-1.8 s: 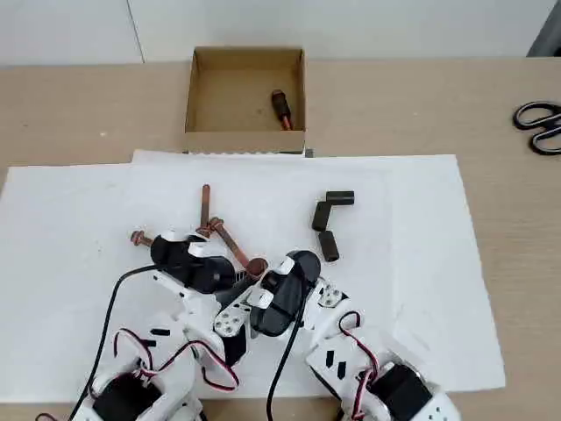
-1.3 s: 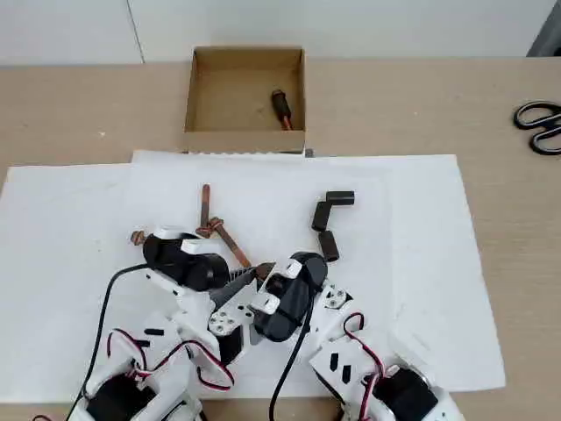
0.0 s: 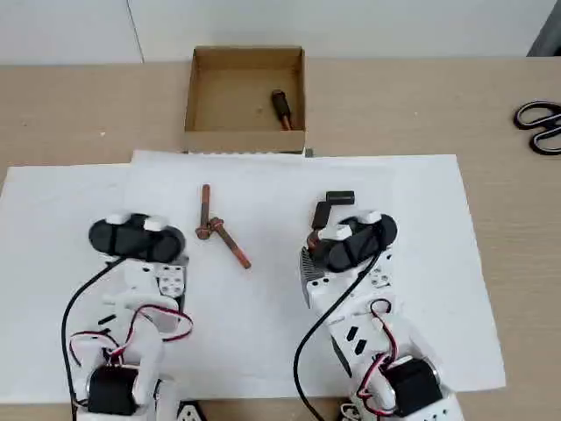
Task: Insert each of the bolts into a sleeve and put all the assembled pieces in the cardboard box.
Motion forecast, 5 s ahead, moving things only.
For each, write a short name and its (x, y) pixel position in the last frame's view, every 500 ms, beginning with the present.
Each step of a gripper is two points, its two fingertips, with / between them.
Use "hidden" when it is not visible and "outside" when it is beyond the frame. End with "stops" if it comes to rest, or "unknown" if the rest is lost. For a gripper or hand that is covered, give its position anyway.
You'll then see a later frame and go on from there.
rusty bolt: (316, 244) (286, 158) hidden (267, 100) hidden hidden hidden hidden (271, 100) stops
black sleeve: (319, 252) (288, 163) hidden hidden hidden hidden hidden hidden (273, 103) stops
assembled bolt and black sleeve: (281, 109) hidden hidden hidden hidden hidden hidden hidden (293, 107) stops
left gripper: (161, 240)/(182, 247) (169, 247)/(184, 252) (179, 250)/(191, 255) (181, 251)/(193, 255) (181, 251)/(193, 255) (181, 251)/(193, 255) (181, 251)/(193, 255) (181, 251)/(193, 255) (176, 249)/(188, 253) stops
right gripper: (306, 248)/(327, 245) (277, 166)/(297, 160) (264, 115)/(281, 105) (262, 109)/(278, 96) (257, 105)/(276, 86) (259, 119)/(282, 101) (269, 149)/(294, 134) (279, 178)/(307, 167) (301, 206)/(337, 201) (307, 218)/(340, 211) (309, 220)/(340, 215)

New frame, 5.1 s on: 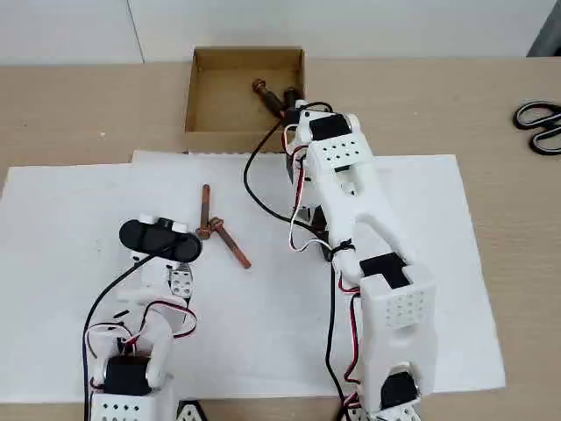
black sleeve: (322, 216) (322, 216) (323, 217) hidden hidden hidden hidden (414, 261) stops
left gripper: (176, 249)/(188, 253) (176, 249)/(188, 253) (176, 249)/(188, 253) (171, 247)/(183, 251) (145, 236)/(159, 239) (134, 234)/(151, 234) (127, 234)/(147, 231) (122, 236)/(146, 229) (127, 244)/(155, 228) (136, 253)/(162, 233) (145, 260)/(166, 243)
right gripper: (309, 220)/(340, 216) (311, 217)/(334, 218) (314, 216)/(332, 218) (328, 182)/(348, 183) (354, 195)/(374, 196) (372, 218)/(393, 221) (388, 243)/(409, 248) (401, 263)/(422, 269) stops

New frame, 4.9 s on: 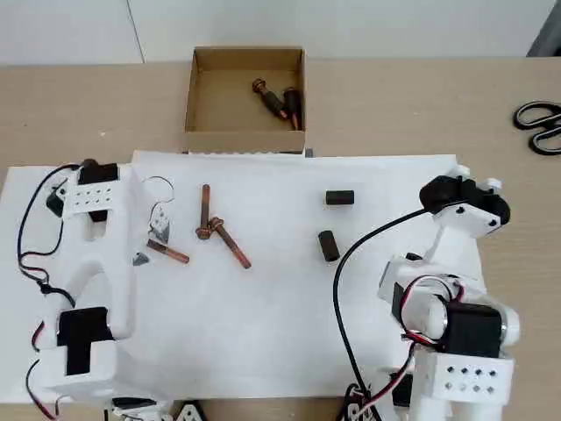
rusty bolt: (159, 247) (159, 247) (158, 247) (148, 242) (149, 201) (147, 150) (145, 163) (156, 191) (180, 207) (190, 215) (193, 216)
black sleeve: (414, 261) (414, 261) (414, 261) (414, 260) (401, 246) (392, 249) (356, 247) (327, 240) hidden hidden hidden
left gripper: (146, 261)/(167, 244) (145, 256)/(166, 237) (149, 253)/(162, 244) (139, 246)/(150, 238) (140, 200)/(151, 193) (139, 149)/(153, 146) (137, 162)/(153, 158) (149, 188)/(167, 182) (175, 205)/(192, 197) (185, 213)/(204, 205) (189, 214)/(207, 206)
right gripper: (401, 263)/(422, 269) (401, 263)/(422, 269) (401, 263)/(422, 269) (402, 262)/(423, 268) (389, 250)/(411, 253) (378, 250)/(403, 249) (343, 245)/(367, 241) (292, 247)/(313, 240) (252, 264)/(269, 252) (238, 273)/(254, 261) (233, 279)/(249, 266)

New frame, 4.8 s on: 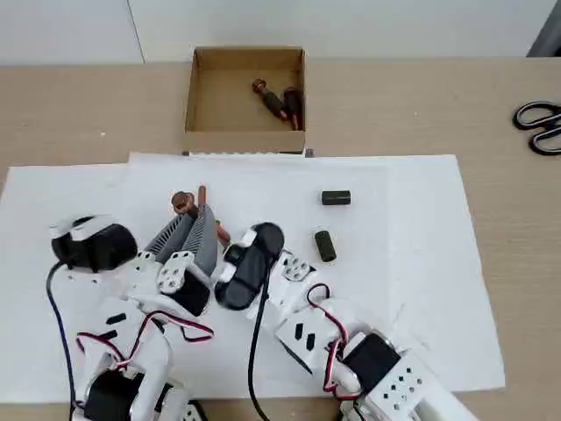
rusty bolt: (192, 216) (195, 217) (198, 218) (197, 220) (202, 217) (205, 219) (205, 221) (204, 218) (226, 237) (236, 246) (238, 249)
left gripper: (188, 213)/(206, 205) (190, 214)/(209, 206) (193, 216)/(211, 207) (192, 218)/(211, 209) (196, 215)/(215, 207) (198, 218)/(217, 210) (198, 220)/(217, 213) (198, 217)/(217, 209) (220, 234)/(236, 233) (228, 243)/(243, 243) (228, 246)/(243, 246)

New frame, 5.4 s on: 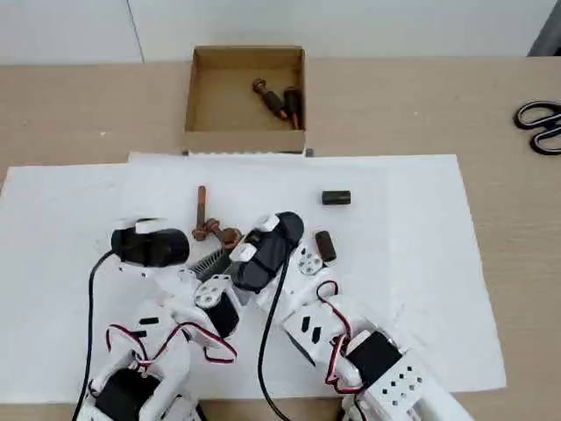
rusty bolt: (238, 252) (213, 243) (188, 234) (194, 233) (204, 235) (226, 243) (225, 243) (220, 246) (229, 250) (238, 253) (244, 263)
left gripper: (228, 248)/(243, 248) (205, 239)/(224, 233) (182, 231)/(204, 218) (188, 229)/(208, 219) (196, 230)/(215, 222) (212, 239)/(230, 231) (210, 239)/(228, 231) (206, 240)/(225, 232) (218, 244)/(236, 238) (231, 249)/(246, 245) (237, 258)/(251, 257)
right gripper: (246, 268)/(262, 257) (261, 273)/(278, 262) (276, 277)/(294, 267) (267, 281)/(284, 269) (259, 284)/(275, 272) (252, 288)/(268, 275) stops

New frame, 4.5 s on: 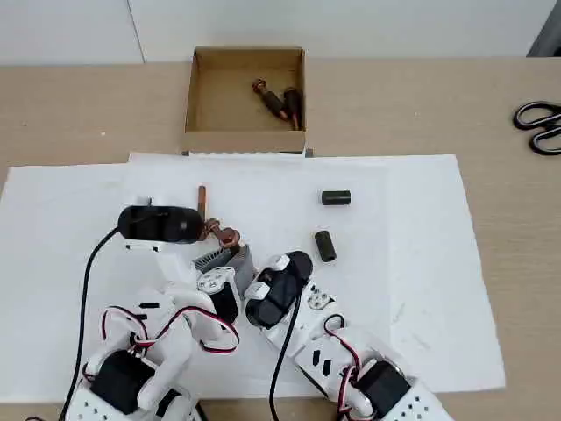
rusty bolt: (238, 253) (244, 263) (250, 272) (259, 276) (268, 275) (277, 269) (297, 254) (315, 200) hidden hidden hidden
black sleeve: (258, 282) (257, 283) (257, 283) hidden hidden hidden hidden (318, 196) hidden hidden hidden
left gripper: (231, 249)/(246, 245) (237, 258)/(251, 257) (243, 267)/(256, 269) (244, 270)/(258, 281) (231, 266)/(247, 281) (200, 256)/(214, 264) (164, 250)/(177, 252) (153, 251)/(166, 253) stops
right gripper: (252, 290)/(267, 277) (251, 290)/(267, 277) (250, 290)/(266, 277) (255, 288)/(271, 277) (262, 285)/(279, 274) (271, 278)/(288, 268) (290, 265)/(309, 256) (305, 210)/(327, 203) (283, 139)/(303, 130) (266, 109)/(282, 96) (265, 116)/(280, 101)

